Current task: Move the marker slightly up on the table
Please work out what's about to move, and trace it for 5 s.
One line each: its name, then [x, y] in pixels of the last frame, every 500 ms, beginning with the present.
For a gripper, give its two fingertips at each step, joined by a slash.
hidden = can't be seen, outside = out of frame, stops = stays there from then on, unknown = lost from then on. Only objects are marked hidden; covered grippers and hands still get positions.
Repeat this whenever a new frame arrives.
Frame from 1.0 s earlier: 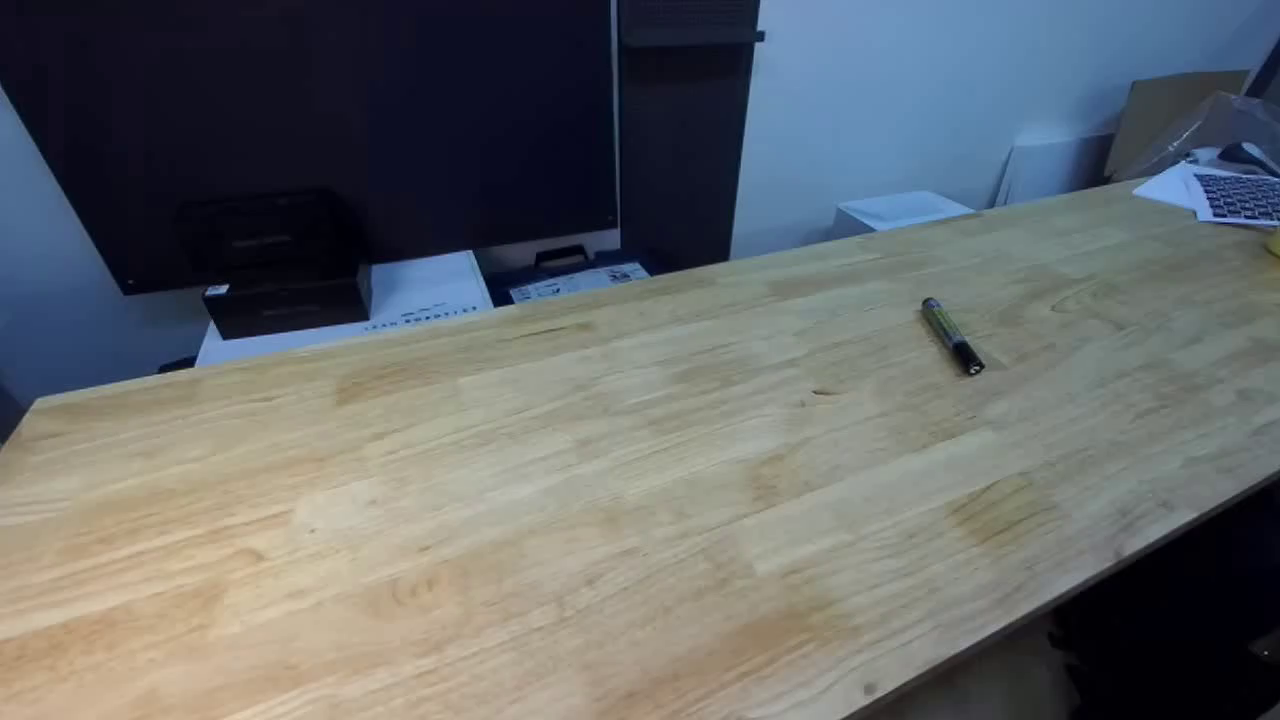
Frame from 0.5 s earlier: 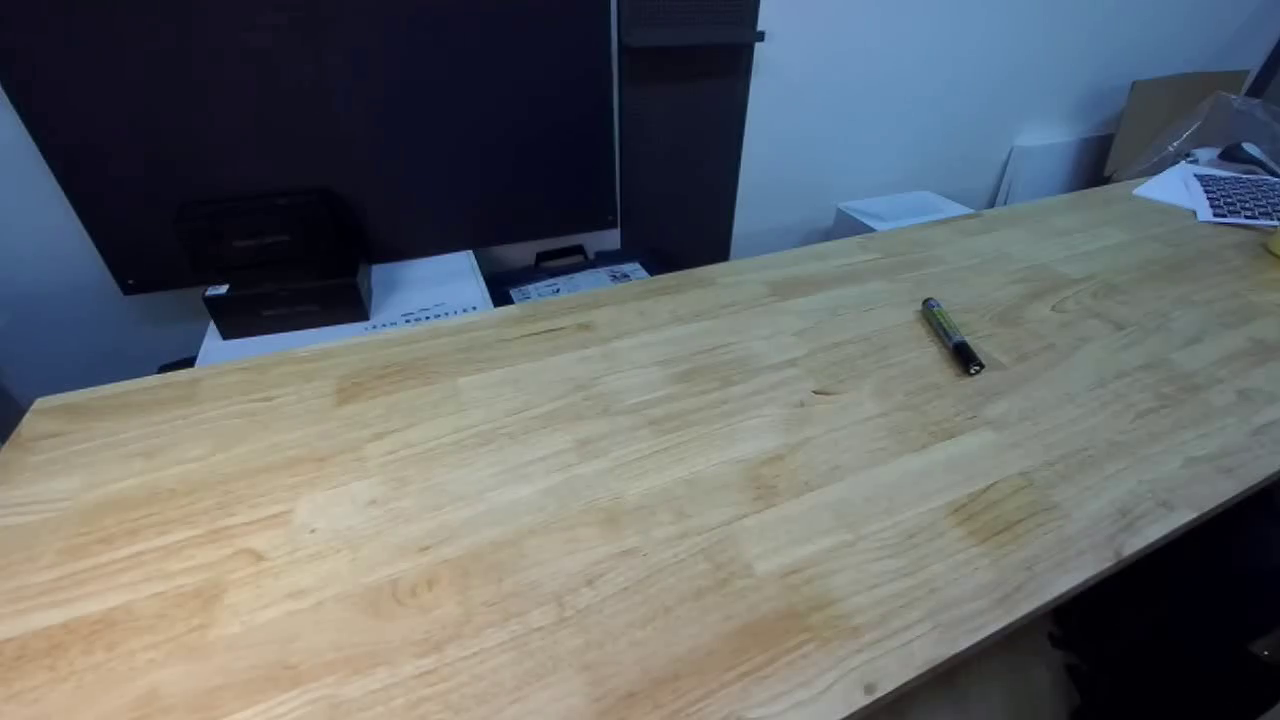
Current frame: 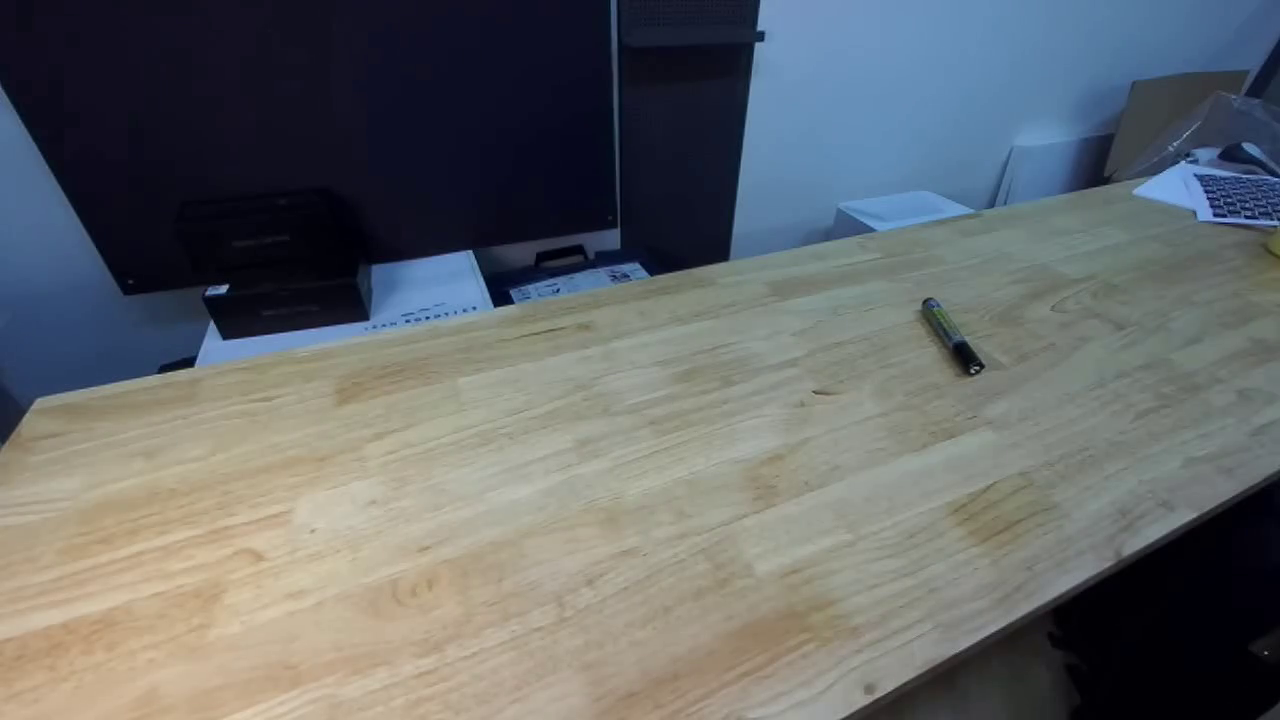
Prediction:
gripper: outside outside outside outside/[1268, 74] outside/[1185, 113] [1110, 219]/[1019, 212] [1057, 276]/[977, 275] [1041, 279]/[962, 277] [998, 314]/[922, 311] [972, 341]/[934, 339] [959, 339]/[943, 338]

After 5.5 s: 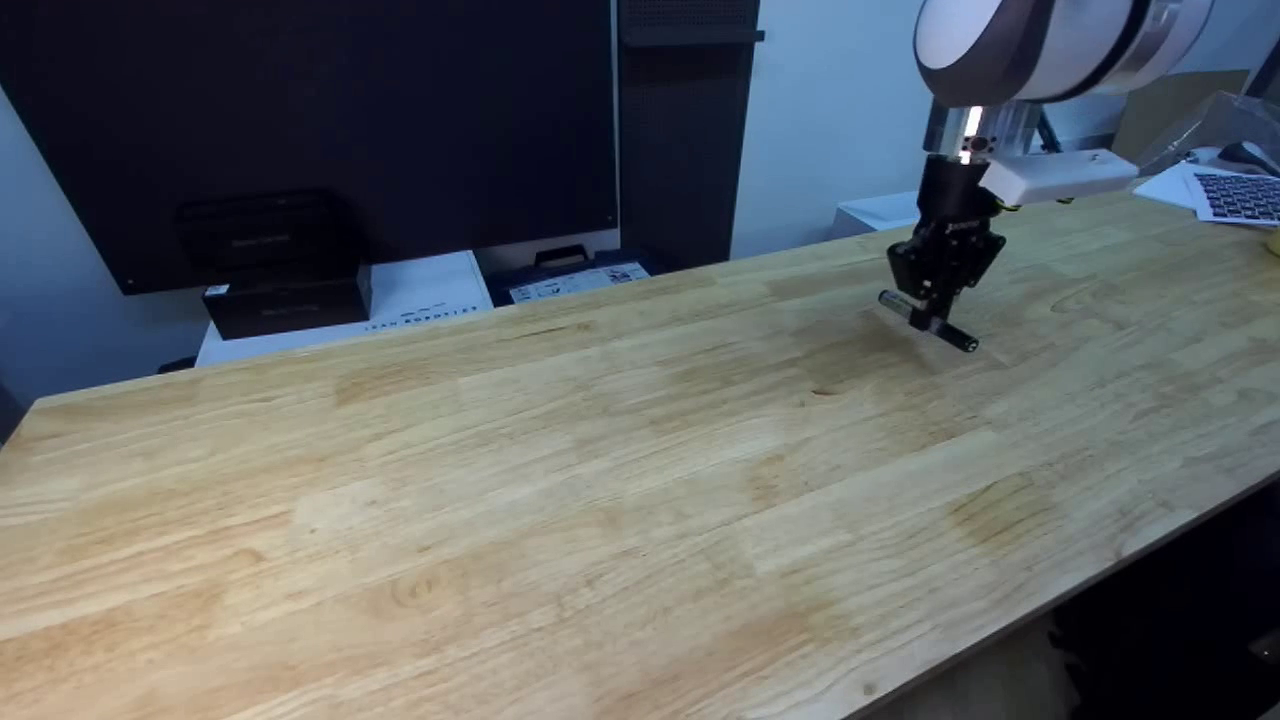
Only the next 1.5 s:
black marker pen: [928, 320] [855, 275] [804, 294] [799, 316]
gripper: [934, 325]/[921, 328] [862, 275]/[850, 280] [811, 298]/[798, 300] [805, 319]/[791, 319]

